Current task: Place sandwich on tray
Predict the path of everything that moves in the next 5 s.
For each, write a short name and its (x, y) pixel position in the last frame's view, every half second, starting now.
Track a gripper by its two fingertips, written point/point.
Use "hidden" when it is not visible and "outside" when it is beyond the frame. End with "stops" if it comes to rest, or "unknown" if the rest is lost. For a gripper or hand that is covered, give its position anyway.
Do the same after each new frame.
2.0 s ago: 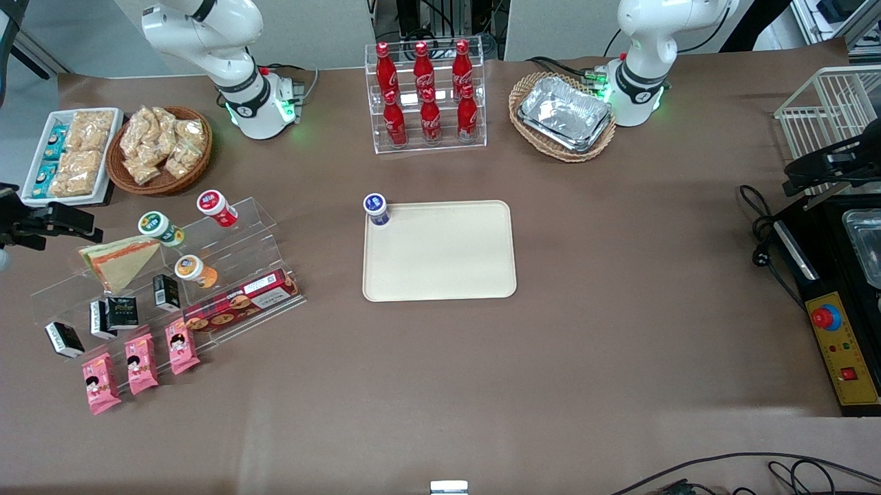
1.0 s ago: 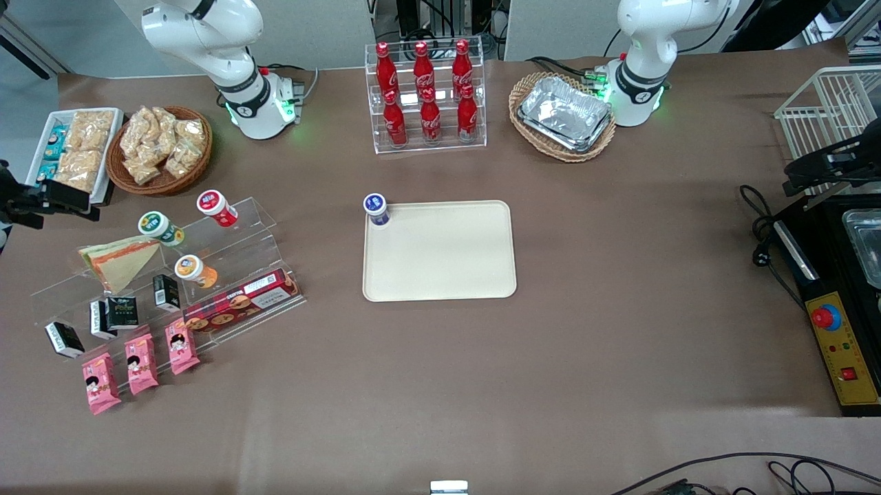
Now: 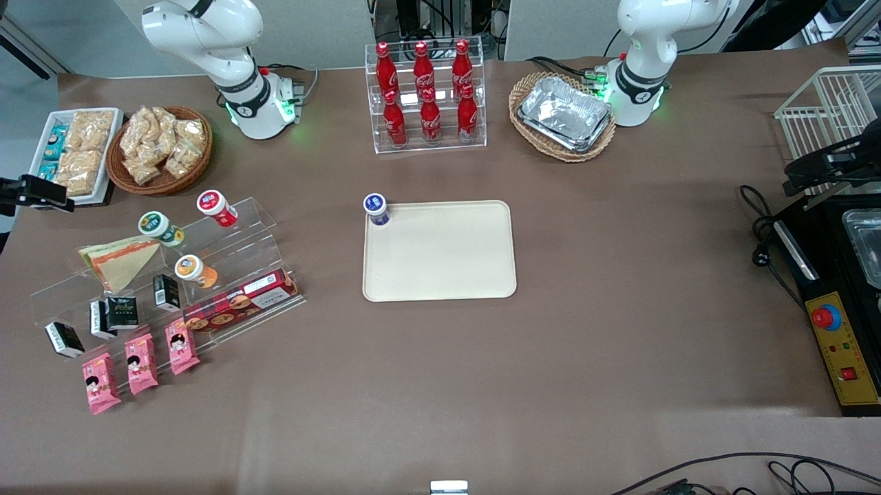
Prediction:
gripper: (18, 211)/(72, 207) (33, 207)/(77, 222) (6, 215)/(40, 239) (29, 232)/(56, 256) (67, 244)/(90, 268) (82, 248)/(105, 272) (90, 252)/(113, 275) (96, 253)/(119, 276) (90, 254)/(113, 277) (72, 252)/(97, 274) (77, 255)/(103, 276)

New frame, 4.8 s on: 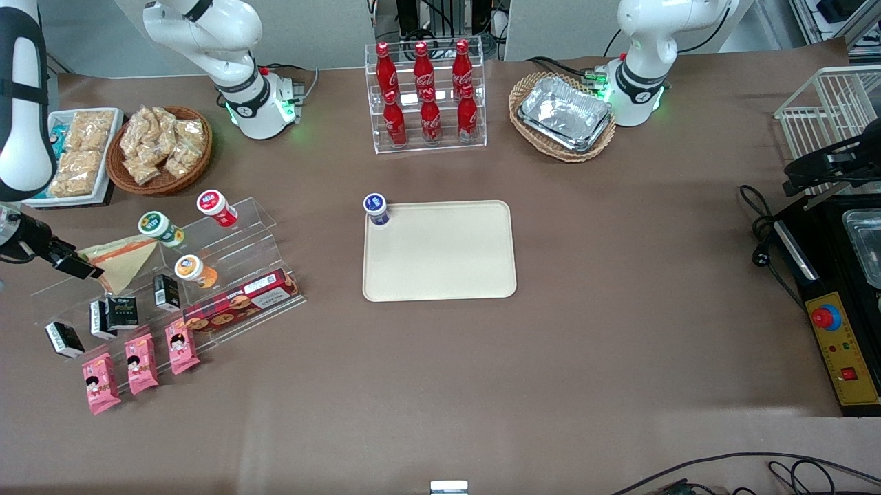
wrapped triangular sandwich: (118, 260) (118, 260) (120, 260) (112, 262) (91, 261) (82, 262) (115, 275) (160, 283) (243, 275) (324, 252) (391, 245)
gripper: (74, 253)/(100, 274) (81, 257)/(106, 278) (88, 262)/(111, 278) (97, 269)/(106, 274) (73, 271)/(79, 274) (50, 276)/(57, 278) (75, 288)/(83, 288) (143, 293)/(151, 290) (228, 274)/(235, 269) (306, 244)/(312, 238) (376, 239)/(380, 232)

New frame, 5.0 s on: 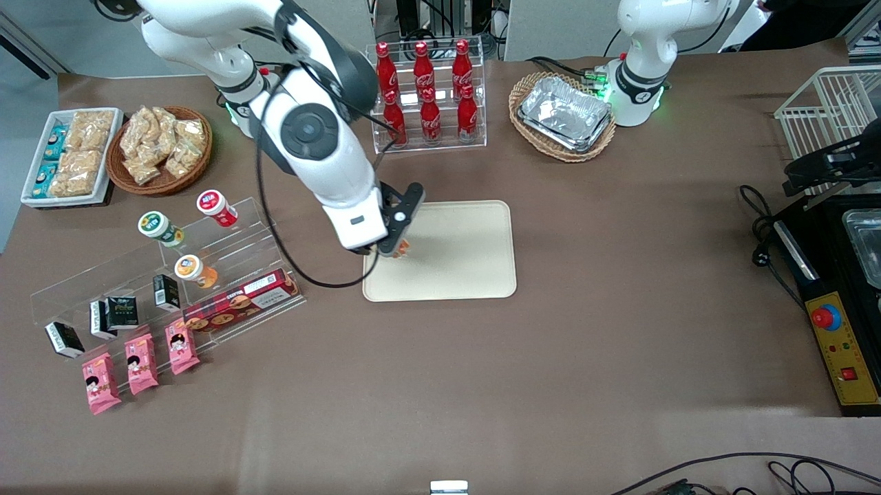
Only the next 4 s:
wrapped triangular sandwich: (394, 245) (406, 256) (418, 266) (426, 269) (432, 272) stops
gripper: (377, 239)/(381, 232) (410, 258)/(412, 251) (431, 265)/(432, 259) (439, 271)/(440, 265) (445, 270)/(446, 263) (445, 281)/(449, 260) (424, 304)/(437, 268) (352, 312)/(378, 275) (256, 297)/(298, 266)

